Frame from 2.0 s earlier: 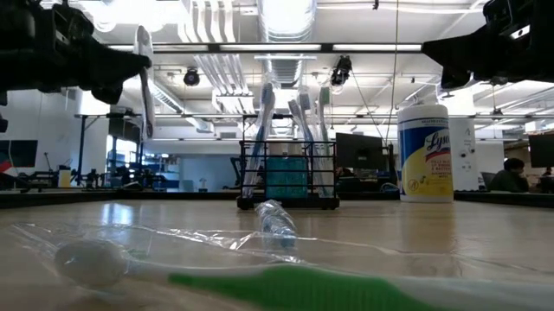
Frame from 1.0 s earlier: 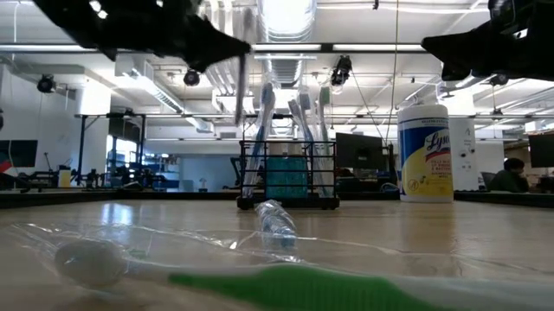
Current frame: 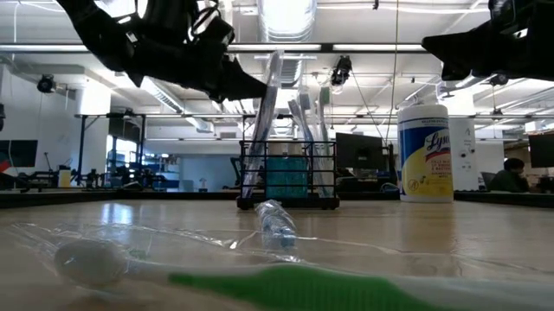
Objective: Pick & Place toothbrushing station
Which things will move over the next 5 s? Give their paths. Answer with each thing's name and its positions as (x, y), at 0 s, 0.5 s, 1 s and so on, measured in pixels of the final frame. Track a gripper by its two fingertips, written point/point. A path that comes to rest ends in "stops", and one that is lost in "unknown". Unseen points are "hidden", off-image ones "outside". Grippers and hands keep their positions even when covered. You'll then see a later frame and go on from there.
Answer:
wrapped gray toothbrush: (267, 108) (251, 126) (249, 139) stops
robot's left gripper: (272, 87)/(272, 87) (255, 108)/(255, 107) (256, 123)/(256, 123) (254, 129)/(255, 129) (256, 122)/(257, 122) (253, 99)/(256, 98) (198, 48)/(197, 45) (175, 64)/(175, 63) (169, 90)/(169, 90) (166, 90)/(166, 90) (159, 90)/(158, 90)

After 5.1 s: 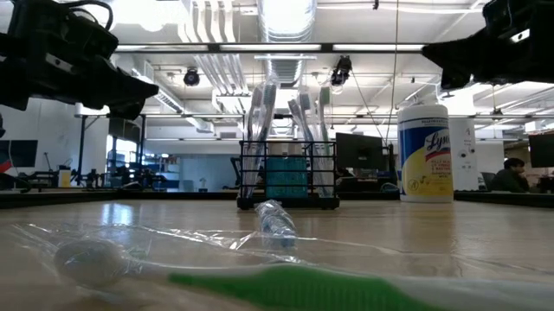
wrapped blue toothbrush: (277, 225) (277, 225) (277, 225) (277, 225) (277, 225) (280, 224) (303, 221) (341, 180) (368, 87) (399, 17) (441, 37)
robot's left gripper: (155, 83)/(154, 82) (154, 90)/(153, 89) (152, 99)/(151, 98) (152, 106)/(150, 105) (151, 108)/(149, 108) (146, 118)/(146, 118) (144, 120)/(144, 120) (144, 121)/(143, 121) (147, 116)/(147, 116) (156, 91)/(155, 91) (155, 94)/(154, 94)
robot's right gripper: (422, 49)/(421, 49) (421, 62)/(421, 62) (411, 87)/(411, 87) (335, 92)/(335, 92) (281, 142)/(296, 147) (260, 212)/(299, 211) (281, 243)/(303, 239) (316, 218)/(317, 217) (340, 89)/(340, 89) outside (440, 10)/(438, 11)

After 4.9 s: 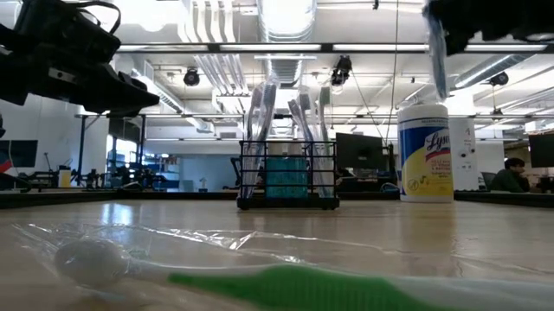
wrapped blue toothbrush: (435, 35) (463, 46) (448, 18) (346, 12) (328, 67) (316, 110) (313, 136) (316, 140) stops
robot's left gripper: (156, 92)/(155, 92) (156, 94)/(155, 94) (156, 97)/(156, 97) (158, 96)/(157, 96) (156, 103)/(155, 102) (156, 103)/(155, 103) (156, 103)/(155, 103) (156, 104)/(155, 103) (156, 103)/(155, 103) (156, 103)/(155, 103) (158, 111)/(157, 111)
robot's right gripper: (428, 4)/(427, 5) (463, 17)/(462, 18) outside/(450, 0) outside (305, 60)/(305, 60) (310, 98)/(311, 98) (306, 124)/(306, 125) (310, 141)/(312, 141) (312, 142)/(314, 142) (315, 112)/(322, 115) (335, 46)/(337, 53)

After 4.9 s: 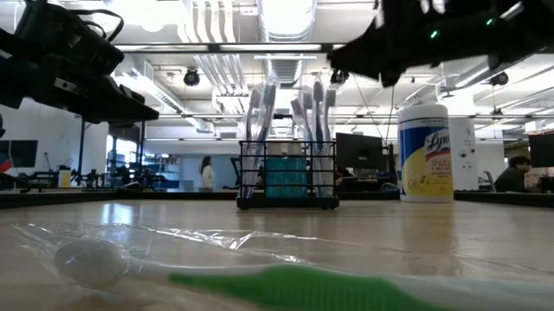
wrapped green toothbrush: (312, 282) (312, 282) (312, 282) (312, 282) (312, 282) (312, 282) (312, 282) (312, 282) (312, 282) (360, 266) (299, 31)
robot's left gripper: (155, 107)/(155, 106) (159, 114)/(159, 113) (148, 49)/(147, 49) (143, 52)/(143, 51) (143, 61)/(142, 60) (143, 66)/(142, 66) (141, 73)/(140, 72) (139, 80)/(139, 79) (135, 89)/(134, 88) (135, 89)/(134, 88) (125, 87)/(124, 86)
robot's right gripper: (326, 61)/(330, 68) (387, 23)/(387, 24) (422, 24)/(422, 24) (428, 30)/(428, 30) (420, 27)/(420, 27) outside outside outside/(187, 89) (215, 224)/(280, 231) (286, 299)/(301, 288) (237, 37)/(238, 38)

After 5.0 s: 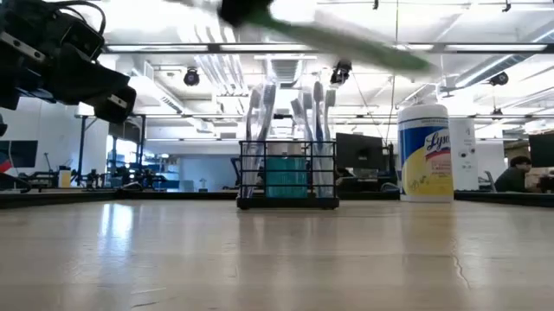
wrapped green toothbrush: (299, 31) hidden (378, 10) (364, 63) (282, 64) (216, 63) (213, 55) (210, 48) (201, 49) (159, 49) (133, 31)
robot's left gripper: (125, 87)/(124, 86) (126, 84)/(126, 83) (134, 67)/(133, 66) (159, 50)/(159, 50) (183, 46)/(178, 41) (197, 39)/(182, 21) (206, 27)/(189, 7) (214, 19)/(205, 8) (207, 14)/(206, 12) (158, 15)/(157, 14) (125, 4)/(124, 3)
robot's right gripper: (237, 37)/(238, 38) outside outside (357, 45)/(357, 46) (255, 49)/(255, 50) (201, 40)/(202, 40) (200, 29)/(201, 30) (202, 32)/(202, 32) (202, 28)/(205, 30) outside/(278, 4) outside

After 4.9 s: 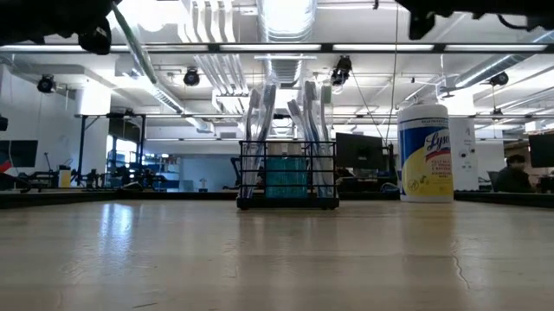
wrapped green toothbrush: (126, 29) (163, 40) (200, 51) (225, 87) (250, 123) (255, 137) (253, 140) stops
robot's left gripper: (126, 5)/(124, 4) (138, 15)/(136, 14) (198, 29)/(198, 28) (257, 62)/(257, 61) (266, 109)/(266, 109) (266, 122)/(266, 122) (262, 111)/(262, 105) (254, 78)/(252, 68) (201, 31)/(190, 24) (164, 47)/(164, 47) (146, 57)/(146, 57)
robot's right gripper: outside outside (430, 24)/(430, 24) (425, 33)/(425, 33) (425, 35)/(425, 35) (425, 35)/(425, 35) (424, 37)/(424, 37) (424, 38)/(424, 38) (424, 38)/(424, 38) (421, 46)/(421, 46) (433, 57)/(432, 57)

